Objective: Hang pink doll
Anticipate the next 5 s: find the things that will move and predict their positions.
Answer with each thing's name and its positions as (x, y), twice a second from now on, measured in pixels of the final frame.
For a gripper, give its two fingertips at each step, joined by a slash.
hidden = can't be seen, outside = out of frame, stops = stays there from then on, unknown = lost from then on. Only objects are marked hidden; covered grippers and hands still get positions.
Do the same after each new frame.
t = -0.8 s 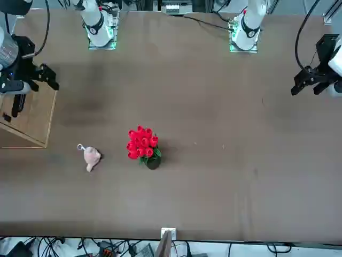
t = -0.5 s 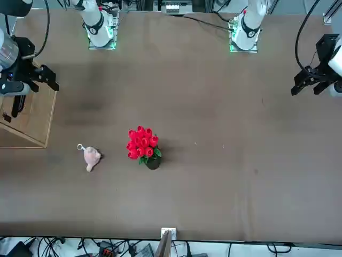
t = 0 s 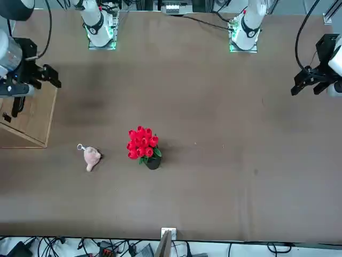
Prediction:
pink plush doll: (91, 157) (91, 157) (91, 157) (91, 157) (91, 157) (91, 157) (91, 157) (91, 157) (91, 156) (86, 153) (71, 146)
left gripper: (40, 88)/(60, 87) (47, 77)/(64, 78) (65, 103)/(78, 104) (77, 141)/(87, 137) (85, 163)/(95, 156) (88, 166)/(98, 159) (89, 165)/(98, 160) (89, 164)/(98, 160) (89, 163)/(96, 159) (83, 161)/(89, 157) (66, 154)/(73, 149)

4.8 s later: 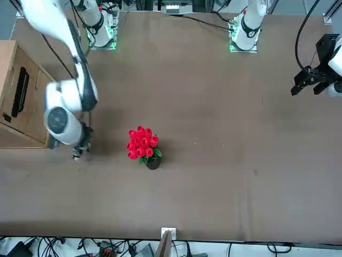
pink plush doll: (81, 150) (61, 142) (41, 134) (26, 128) stops
left gripper: (76, 159)/(83, 154) (55, 149)/(63, 144) (35, 140)/(44, 135) (19, 132)/(30, 127) (20, 131)/(30, 127) (22, 133)/(32, 128) (23, 134)/(34, 130) (26, 135)/(33, 123) (27, 131)/(34, 113) (24, 120)/(38, 110) (21, 109)/(43, 107)

